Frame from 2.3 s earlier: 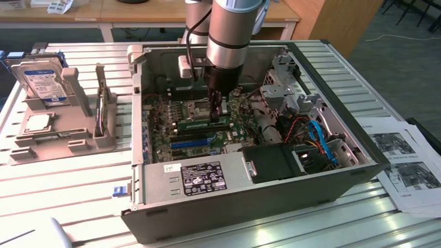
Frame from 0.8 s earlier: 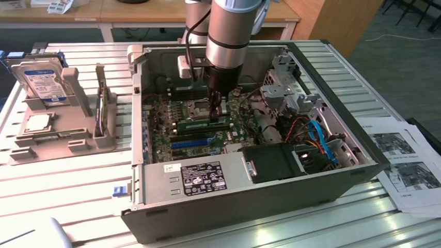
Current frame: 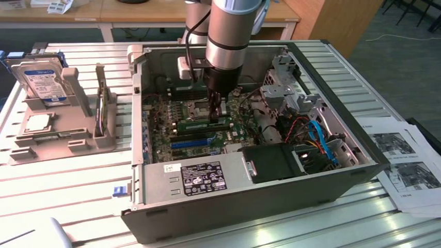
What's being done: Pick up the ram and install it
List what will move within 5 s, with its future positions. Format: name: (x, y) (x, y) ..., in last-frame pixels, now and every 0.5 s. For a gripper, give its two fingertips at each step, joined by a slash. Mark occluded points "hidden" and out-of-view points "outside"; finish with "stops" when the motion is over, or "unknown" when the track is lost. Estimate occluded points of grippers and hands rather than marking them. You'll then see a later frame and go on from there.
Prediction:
black robot gripper: (214, 123)/(213, 121) (214, 124)/(213, 121) (214, 124)/(213, 121) (214, 125)/(213, 121) (214, 123)/(213, 118) (214, 120)/(214, 115) (215, 118)/(214, 113) (215, 115)/(215, 110) (216, 111)/(215, 106) (217, 105)/(216, 100) (217, 99)/(217, 95)

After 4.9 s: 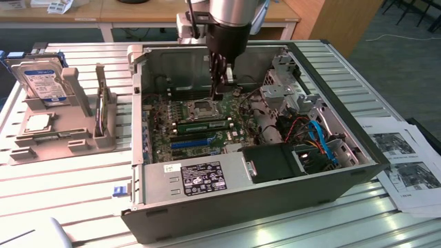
black robot gripper: (217, 101)/(216, 96) (218, 97)/(217, 92) (218, 96)/(217, 92) (218, 96)/(217, 92) (218, 96)/(217, 92) (218, 95)/(217, 92) (223, 94)/(223, 92) (231, 94)/(230, 92) (232, 94)/(232, 92) stops

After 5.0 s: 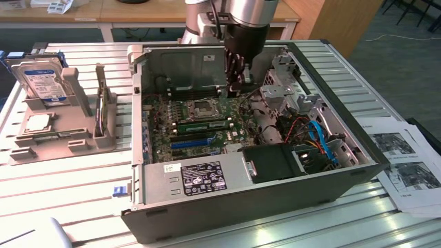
black robot gripper: (232, 97)/(232, 95) (231, 101)/(231, 99) (231, 104)/(230, 102) (230, 106)/(229, 104) (229, 109)/(228, 107) (229, 112)/(228, 110) (228, 114)/(227, 112) (228, 117)/(227, 115) stops

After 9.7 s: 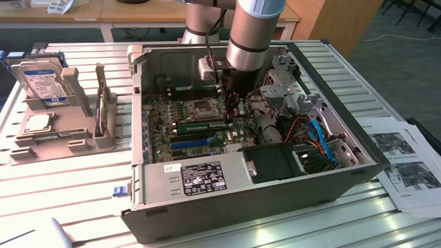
black robot gripper: (229, 123)/(228, 121) (229, 122)/(228, 120) (229, 120)/(228, 118) (226, 119)/(225, 117) (221, 120)/(220, 118) (216, 120)/(216, 118) (209, 121)/(208, 119) (201, 122)/(200, 120) (196, 123)/(195, 121) stops

